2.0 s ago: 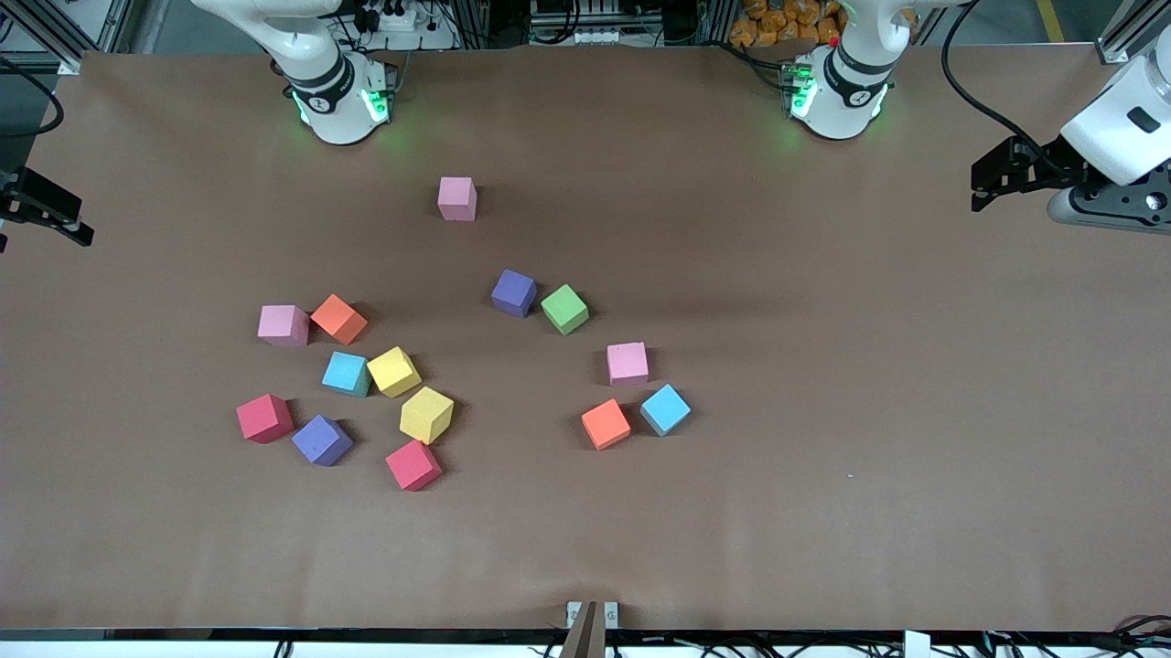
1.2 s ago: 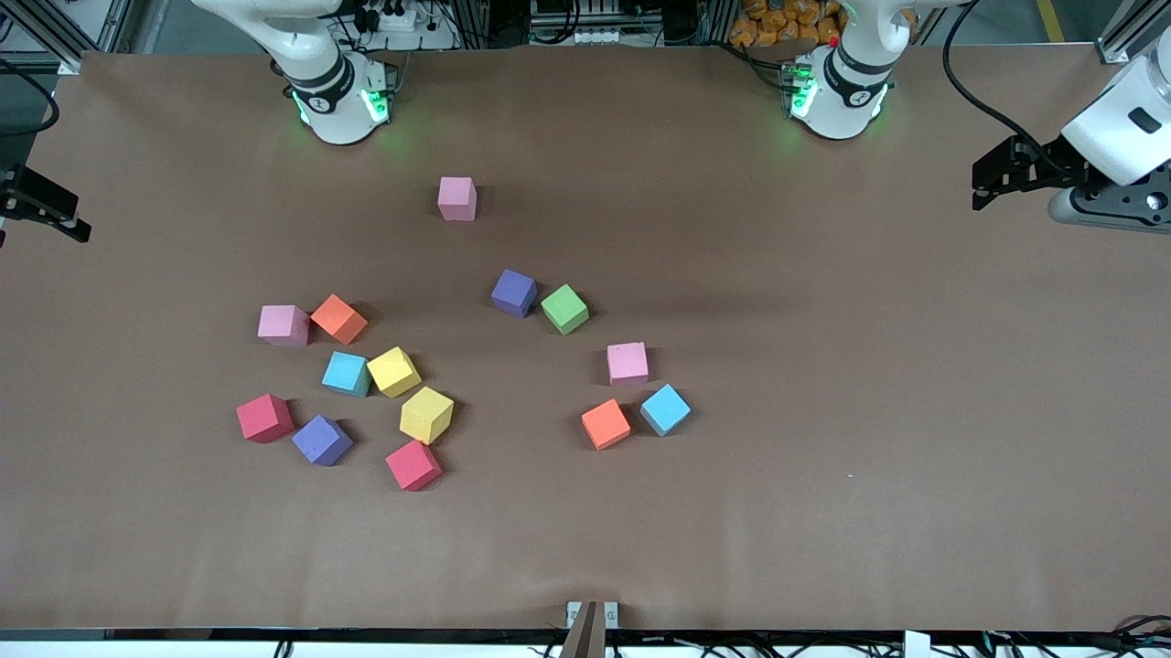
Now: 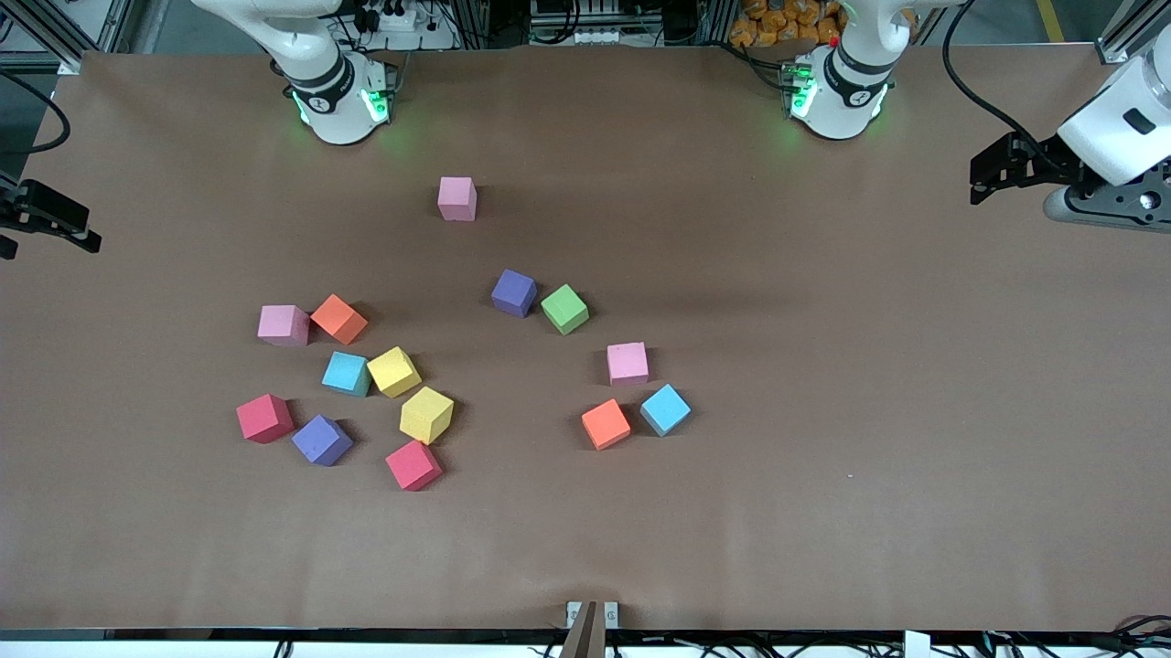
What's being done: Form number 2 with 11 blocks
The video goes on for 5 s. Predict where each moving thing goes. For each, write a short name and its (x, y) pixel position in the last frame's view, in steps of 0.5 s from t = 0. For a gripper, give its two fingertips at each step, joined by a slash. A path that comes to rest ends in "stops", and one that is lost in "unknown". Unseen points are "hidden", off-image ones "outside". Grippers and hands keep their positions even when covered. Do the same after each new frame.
robot's left gripper: (975, 199)/(1057, 209) (974, 198)/(1055, 207) (913, 185)/(992, 203) (840, 174)/(914, 193) (749, 156)/(822, 165) (665, 167)/(735, 167) (566, 153)/(629, 145) (480, 154)/(537, 156) (438, 176)/(489, 182) (426, 198)/(473, 208) (425, 186)/(471, 192)
robot's right gripper: (22, 253)/(99, 247) (23, 254)/(100, 248) (32, 264)/(107, 258) (45, 277)/(117, 272) (56, 296)/(124, 293) (48, 291)/(115, 290) (28, 286)/(93, 290) (66, 298)/(123, 302) (142, 301)/(194, 302) (205, 326)/(256, 321) (246, 363)/(297, 365)

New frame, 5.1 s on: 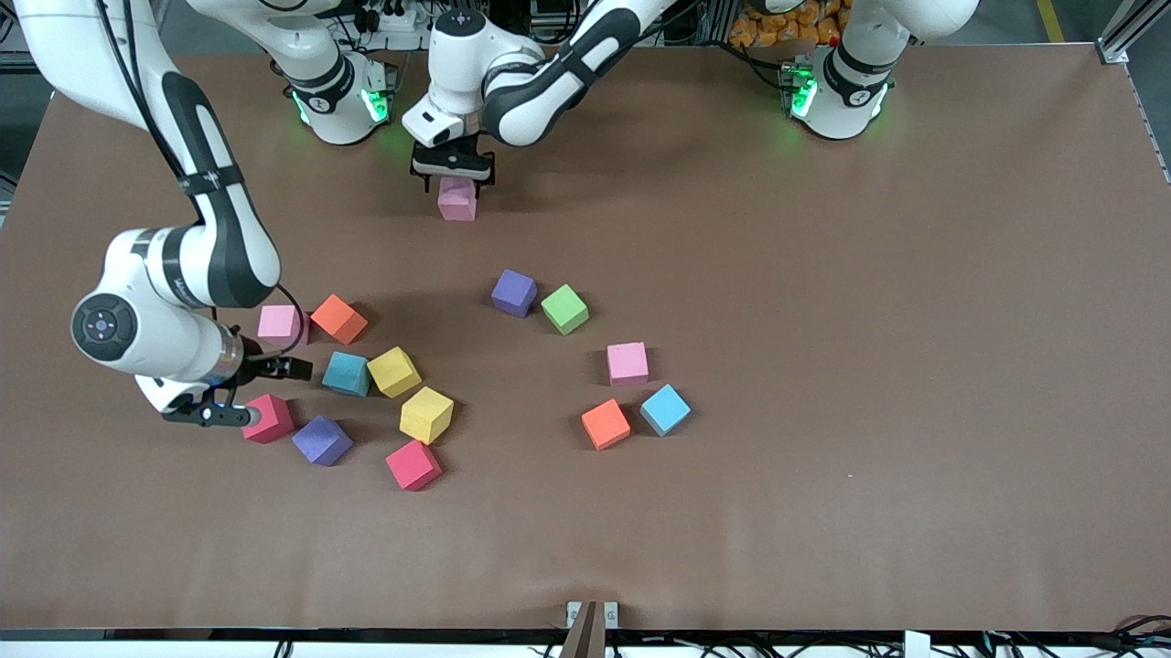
pink cube: (457, 199) (457, 199) (458, 199) (459, 199) (460, 199) (461, 199) (466, 200) (475, 203) (496, 199) (524, 187) (532, 186)
robot's left gripper: (427, 188)/(473, 193) (431, 197)/(475, 202) (433, 196)/(477, 201) (439, 200)/(476, 204) (443, 201)/(476, 205) (446, 202)/(473, 205) (445, 202)/(472, 205) (460, 206)/(489, 206) (482, 203)/(510, 204) (510, 189)/(537, 190) (517, 190)/(545, 190)
robot's right gripper: (254, 370)/(305, 373) (253, 389)/(304, 397) (271, 392)/(319, 401) (274, 392)/(320, 401) (277, 395)/(323, 404) (276, 395)/(322, 404) (291, 393)/(337, 403) (309, 387)/(355, 397) (319, 373)/(364, 383) (323, 368)/(368, 377) (326, 366)/(371, 376)

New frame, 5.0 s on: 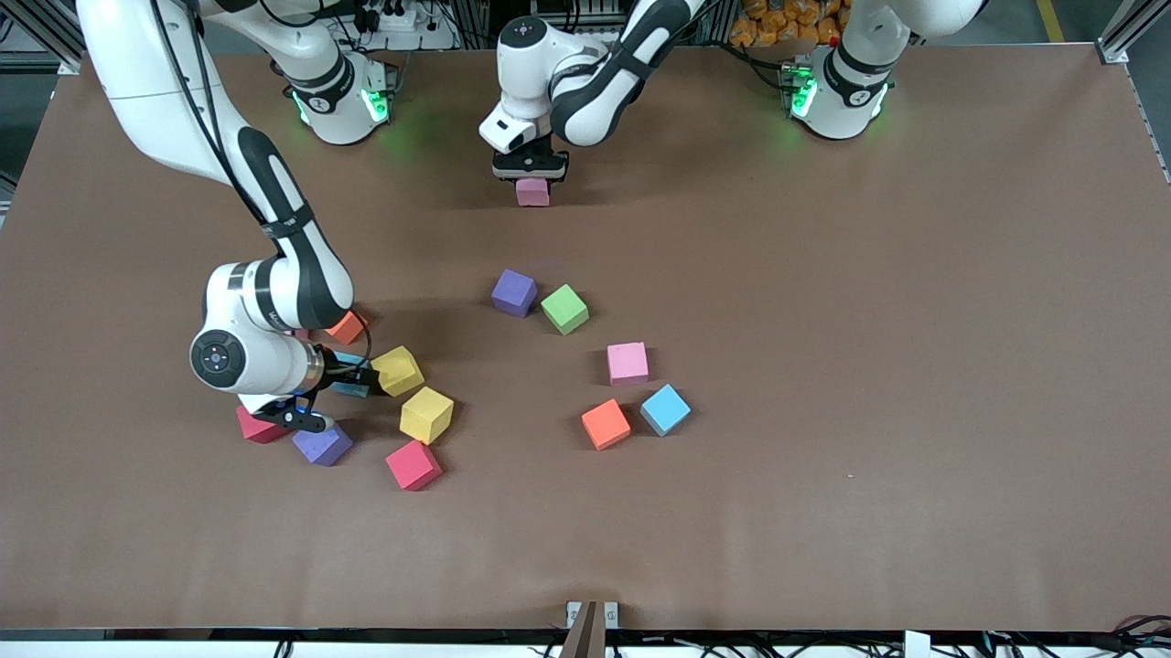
light blue cube: (351, 375) (349, 375) (348, 375) (342, 376) (342, 369) (358, 359) (379, 349) (402, 337) (479, 306) (566, 233) (592, 197)
robot's left gripper: (518, 190)/(545, 190) (522, 190)/(548, 191) (517, 188)/(555, 189) (510, 186)/(550, 187) (506, 182)/(546, 184) (506, 179)/(547, 182) (527, 181)/(569, 185) (563, 206)/(609, 215) (618, 268)/(664, 281) (632, 319)/(679, 332) (631, 346)/(677, 360)
robot's right gripper: (326, 366)/(371, 375) (323, 367)/(367, 377) (332, 372)/(360, 379) (326, 376)/(354, 383) (322, 366)/(349, 371) (346, 357)/(374, 361) (358, 350)/(385, 354) (384, 337)/(411, 341) (463, 296)/(491, 298) (545, 232)/(572, 228) (582, 198)/(604, 185)

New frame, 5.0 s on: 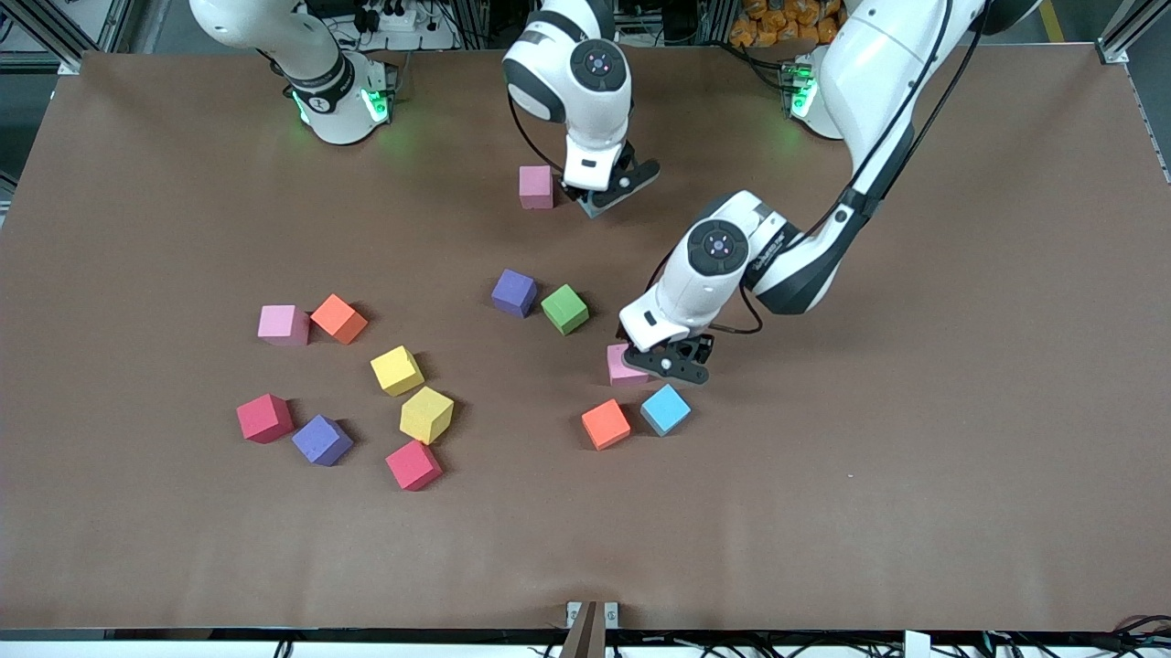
light blue cube: (593, 196) (583, 194) (581, 192) (576, 186) (573, 186) stops
robot's left gripper: (630, 347)/(677, 361) (628, 371)/(673, 380) (610, 367)/(654, 364) (600, 359)/(643, 353) (604, 361)/(646, 354) (610, 369)/(653, 362) (604, 361)/(647, 354) (604, 360)/(646, 353) (603, 361)/(645, 354) (602, 365)/(642, 358) (601, 372)/(642, 364)
robot's right gripper: (583, 197)/(605, 184) (575, 202)/(584, 181) (581, 201)/(582, 180) (578, 196)/(578, 175) (575, 196)/(574, 175) (573, 196)/(573, 175) (572, 196)/(571, 175) (570, 196)/(569, 175) (568, 196)/(568, 175) (567, 198)/(567, 172) (567, 202)/(568, 164)

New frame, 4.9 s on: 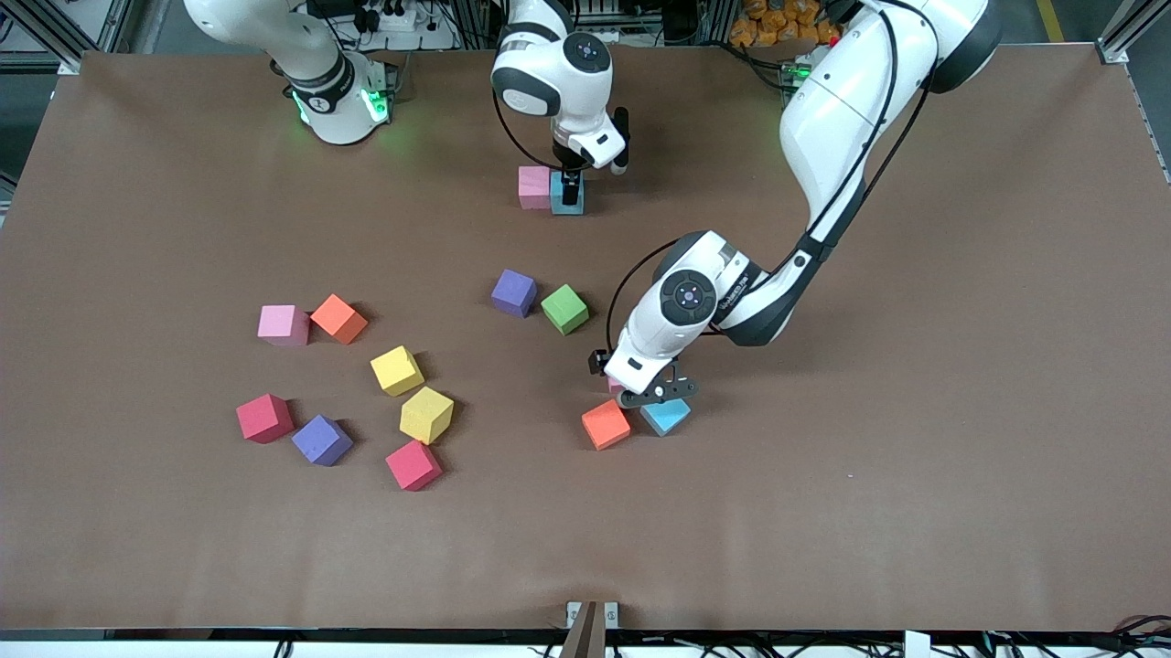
pink cube: (626, 373) (626, 375) (626, 375) hidden hidden hidden (639, 234) (614, 216) (599, 188) (601, 179) (610, 177)
robot's left gripper: (601, 371)/(641, 364) (606, 373)/(638, 367) (608, 373)/(637, 367) (622, 347)/(653, 343) (645, 333)/(677, 331) (632, 277)/(664, 278) (622, 235)/(654, 243) (601, 193)/(621, 218) (598, 169)/(601, 198) (599, 159)/(599, 185) (613, 160)/(614, 187)
robot's right gripper: (567, 202)/(568, 164) (567, 202)/(568, 164) (568, 203)/(569, 165) (557, 208)/(562, 169) (494, 262)/(515, 223) (368, 343)/(411, 310) (355, 393)/(400, 365) (373, 398)/(417, 372) (372, 394)/(416, 369) (372, 389)/(413, 367) (379, 386)/(408, 371)

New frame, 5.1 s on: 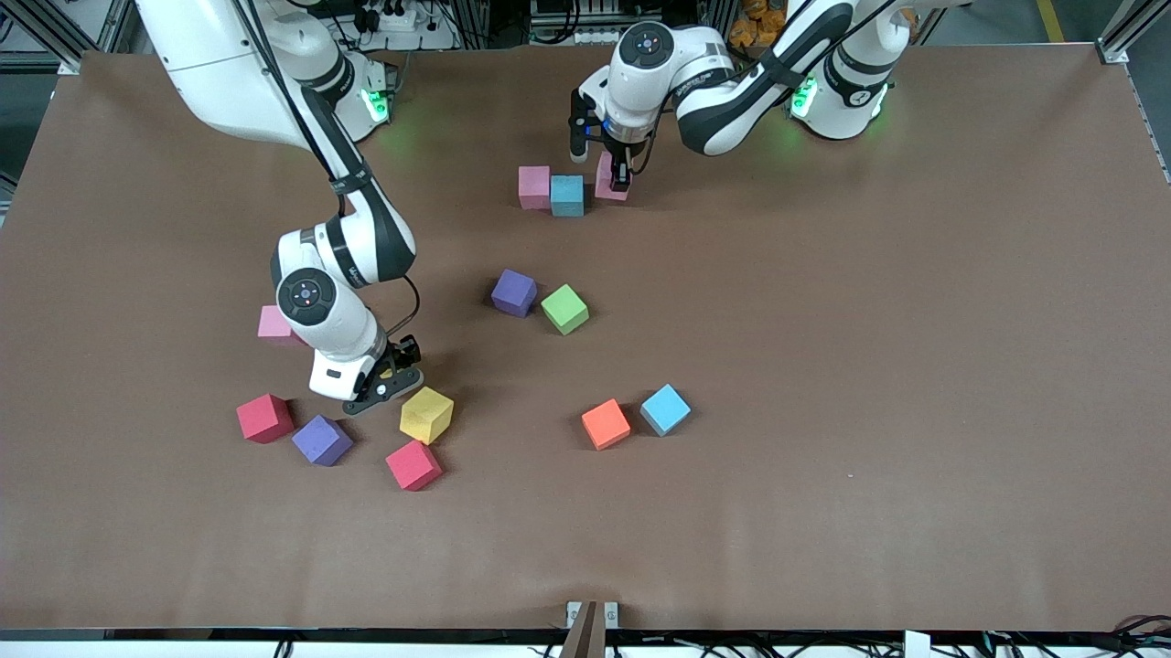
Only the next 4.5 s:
pink cube: (613, 177) (611, 188) (609, 188) (600, 194) stops
yellow cube: (397, 371) (397, 369) (403, 362) (408, 362) (409, 362) (410, 362) (412, 358) (417, 352) (447, 323) (488, 286)
robot's left gripper: (614, 160)/(614, 186) (613, 170)/(613, 196) (609, 171)/(609, 197) (600, 178)/(601, 204) (599, 180)/(600, 205) (598, 178)/(601, 208) (599, 176)/(603, 214) (590, 173)/(593, 211) (590, 167)/(593, 206) (610, 160)/(617, 202)
robot's right gripper: (378, 386)/(407, 371) (384, 381)/(410, 370) (385, 368)/(412, 360) (390, 367)/(417, 360) (390, 367)/(417, 361) (391, 367)/(418, 361) (391, 367)/(418, 361) (396, 358)/(423, 352) (423, 332)/(451, 328) (469, 286)/(497, 284)

